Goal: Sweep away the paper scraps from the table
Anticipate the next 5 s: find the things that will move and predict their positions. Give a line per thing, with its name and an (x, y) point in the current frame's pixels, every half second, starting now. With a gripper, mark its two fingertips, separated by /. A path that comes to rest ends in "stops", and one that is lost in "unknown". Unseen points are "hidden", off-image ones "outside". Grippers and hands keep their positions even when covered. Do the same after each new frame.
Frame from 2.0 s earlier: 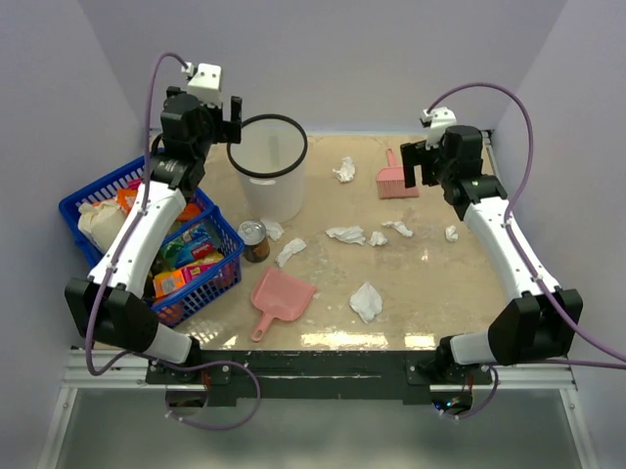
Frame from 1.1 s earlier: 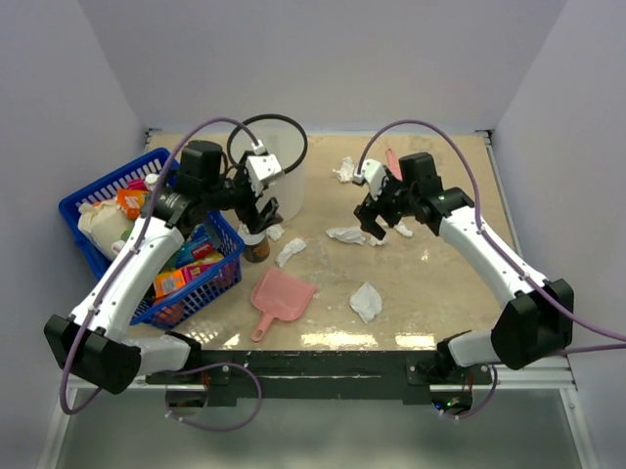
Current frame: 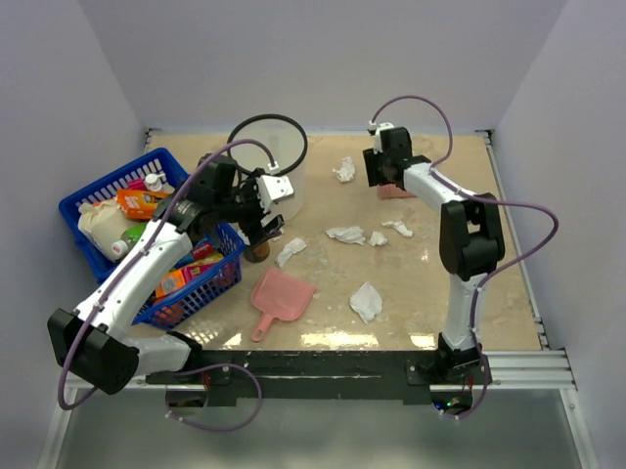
pink hand brush: (396, 179) (396, 179) (396, 176) (387, 164) (379, 152) (366, 144) (361, 137) (366, 137) (370, 143) (360, 127) (322, 156)
robot's left gripper: (270, 203)/(281, 233) (271, 194)/(284, 222) (274, 181)/(288, 210) (306, 165)/(322, 187) (341, 125)/(356, 141) (349, 132)/(364, 144) (345, 133)/(360, 141) (355, 140)/(362, 144) (362, 147)/(363, 148) (343, 120)/(344, 122) (307, 145)/(307, 149)
robot's right gripper: (372, 179)/(385, 176) (380, 187)/(393, 186) (390, 190)/(390, 190) (401, 150)/(401, 150) (394, 161)/(394, 161) (372, 165)/(372, 165) (371, 160)/(371, 160) (365, 155)/(365, 155) (363, 164)/(363, 164) (382, 142)/(408, 124) (385, 145)/(407, 116)

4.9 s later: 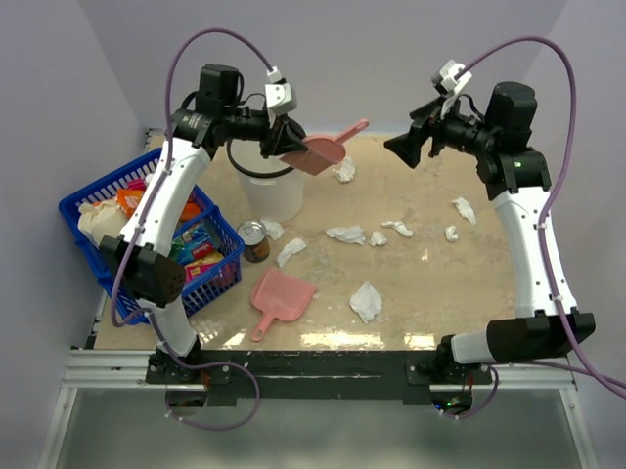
pink hand brush: (323, 150) (315, 201) (321, 198) (326, 201) (327, 202) (330, 201) (353, 195) (362, 195) (362, 195) (366, 205) (371, 209)
robot's left gripper: (308, 142)/(309, 146) (303, 192)/(303, 196) (306, 189)/(306, 193) (314, 193)/(314, 196) (314, 193)/(314, 197) (313, 191)/(314, 195) (288, 207)/(291, 234) (272, 250)/(272, 252) (276, 257)/(274, 272) (283, 280)/(280, 293) (299, 292)/(298, 297)
robot's right gripper: (386, 142)/(409, 115) (352, 197)/(356, 165) (348, 199)/(351, 175) (349, 197)/(351, 182) (348, 194)/(349, 184) (346, 191)/(346, 190) (374, 181)/(375, 180) (375, 188)/(376, 188) (375, 189)/(376, 188) (378, 198)/(379, 197) (382, 202)/(383, 202)

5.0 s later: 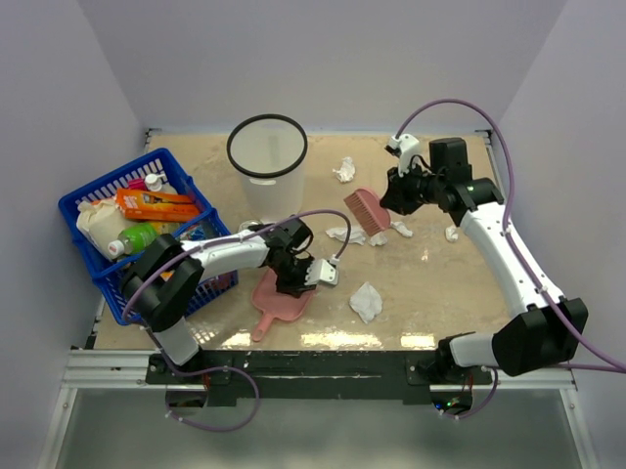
pink hand brush: (372, 209) (374, 203) (324, 216) (280, 218) (270, 213) (291, 221) (329, 225) (322, 235) (355, 220) (343, 229) (325, 263)
long white paper scrap: hidden (291, 251) (291, 251) (291, 251) (291, 251) (292, 252) (298, 260) hidden (352, 221) hidden hidden
folded white paper scrap: hidden hidden hidden hidden (273, 230) (277, 232) (312, 246) hidden hidden (372, 211) hidden
crumpled white paper scrap: (346, 234) (346, 234) (346, 234) (346, 234) (346, 234) (346, 234) (346, 234) (346, 234) (376, 232) (381, 232) (381, 232)
small white paper wad: (378, 238) (378, 238) (378, 238) (378, 238) (378, 238) (378, 238) (378, 238) (378, 238) (395, 239) (401, 242) (401, 242)
robot's left gripper: (301, 291)/(300, 297) (319, 274)/(316, 284) (294, 202)/(298, 229) (264, 116)/(289, 152) (259, 120)/(284, 154) (262, 122)/(285, 154) (269, 127)/(289, 159) (267, 128)/(287, 160) (273, 131)/(291, 165) (280, 190)/(290, 224) (276, 225)/(280, 257)
robot's right gripper: (383, 202)/(384, 202) (384, 196)/(385, 195) (331, 211)/(331, 210) (287, 205)/(288, 203) (273, 205)/(274, 204) (294, 217)/(294, 216) (334, 222)/(335, 221) (312, 239)/(312, 238) (366, 212)/(367, 211) (357, 221)/(358, 220) (333, 250)/(334, 249)

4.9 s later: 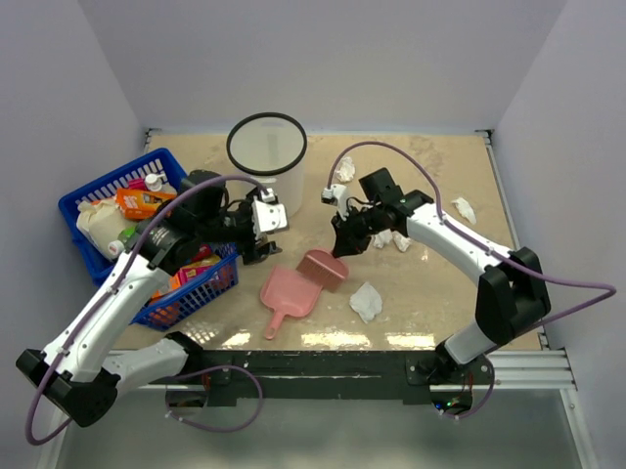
pink hand brush: (326, 265) (323, 251) (308, 258) (329, 263) (347, 249) (359, 232) (368, 224) (376, 212) (376, 196) (378, 188) (382, 195)
pink dustpan: (290, 297) (290, 297) (290, 297) (299, 296) (299, 296) (299, 296) (302, 295) (314, 288) stops
robot's left gripper: (277, 216)/(282, 249) (271, 250)/(271, 278) (261, 255)/(259, 284) (264, 266)/(262, 294) (280, 284)/(279, 307) (273, 282)/(273, 301) (281, 279)/(278, 298) (292, 260)/(291, 283) (284, 275)/(287, 302) (284, 284)/(287, 308) (282, 286)/(286, 303)
robot's right gripper: (335, 254)/(335, 253) (331, 239)/(332, 237) (315, 245)/(316, 244) (347, 249)/(348, 248) (359, 241)/(360, 240) (374, 226)/(375, 225) (382, 215)/(383, 215) (389, 207)/(390, 206) (388, 192)/(390, 191) (390, 183)/(392, 182) (394, 189)/(395, 189)

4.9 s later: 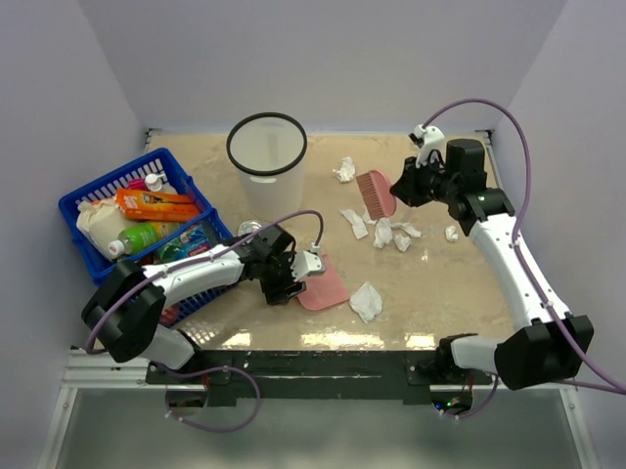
pink hand brush: (380, 193) (390, 205) (397, 224) (404, 246) (389, 277) (366, 295) (364, 277) (380, 216) (383, 185) (363, 192) (368, 199)
pink dustpan: (315, 286) (315, 286) (310, 290) (305, 294) (305, 297) (309, 298) (314, 295) (325, 269) (326, 255) (328, 248) (333, 250)
large white paper scrap: (366, 302) (366, 302) (366, 302) (366, 302) (360, 308) (344, 311) (329, 302) (339, 276) (340, 260) (343, 253) (339, 257)
long white paper scrap: (354, 223) (354, 223) (354, 223) (354, 223) (354, 223) (354, 223) (354, 223) (355, 223) (355, 223) (352, 227) (345, 238)
folded white paper scrap: (372, 211) (372, 211) (372, 211) (372, 211) (372, 211) (372, 211) (372, 211) (372, 211) (372, 211) (364, 220) (353, 230)
robot's left gripper: (282, 284)/(287, 302) (281, 288)/(285, 303) (282, 291)/(284, 300) (273, 292)/(274, 301) (267, 302)/(267, 311) (279, 298)/(279, 306) (282, 296)/(283, 304) (292, 273)/(294, 282) (292, 265)/(296, 273) (296, 254)/(299, 262) (304, 256)/(307, 264)
robot's right gripper: (393, 189)/(394, 188) (403, 200)/(405, 199) (404, 210)/(406, 209) (413, 237)/(414, 236) (399, 272)/(400, 271) (365, 280)/(365, 279) (373, 267)/(373, 266) (389, 208)/(390, 207) (381, 172)/(383, 171) (363, 189)/(364, 188) (366, 197)/(367, 197)

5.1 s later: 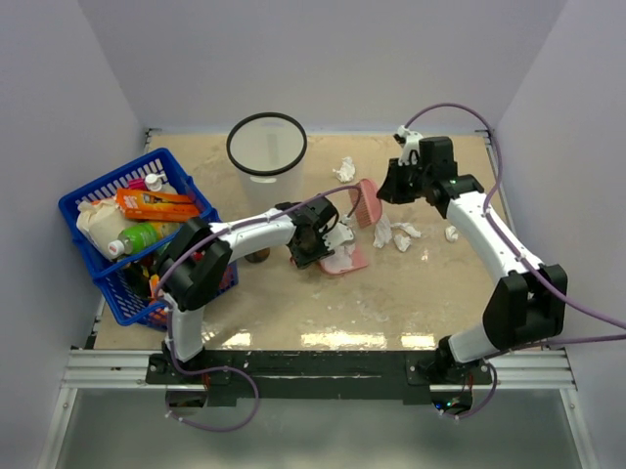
pink hand brush: (370, 201) (374, 205) (378, 211) (375, 219) (367, 224) (374, 225) (375, 224) (365, 231) (390, 232) (399, 247) (396, 257)
pink dustpan: (335, 251) (334, 252) (334, 253) (335, 256) (339, 256) (341, 260) (345, 269) (347, 272) (348, 273) (351, 275) (352, 277)
large white paper scrap: (337, 259) (335, 261) (336, 261) (338, 263) (340, 262) (343, 267) (346, 275) (348, 279) (349, 280) (352, 282) (354, 283)
long white paper scrap: (342, 241) (342, 242) (343, 243) (345, 247) (345, 249) (347, 253) (352, 260) (352, 265) (357, 262) (361, 264) (363, 265)
folded white paper scrap: (350, 233) (351, 241) (351, 242) (356, 249) (357, 251) (361, 254) (370, 263) (384, 277) (385, 277) (388, 280) (387, 281)
robot's left gripper: (302, 258)/(306, 267) (299, 254)/(305, 274) (295, 261)/(299, 272) (297, 264)/(300, 272) (300, 264)/(303, 272) (303, 268)/(306, 278) (310, 274)/(312, 282) (311, 275)/(313, 283) (315, 273)/(317, 283) (320, 273)/(321, 282) (320, 274)/(321, 283)
robot's right gripper: (378, 195)/(380, 195) (386, 196)/(387, 196) (388, 208)/(389, 208) (385, 212)/(386, 212) (374, 218)/(376, 218) (382, 221)/(383, 221) (382, 217)/(383, 217) (372, 223)/(373, 222) (402, 226)/(403, 225) (418, 247)/(419, 246) (400, 248)/(401, 247)

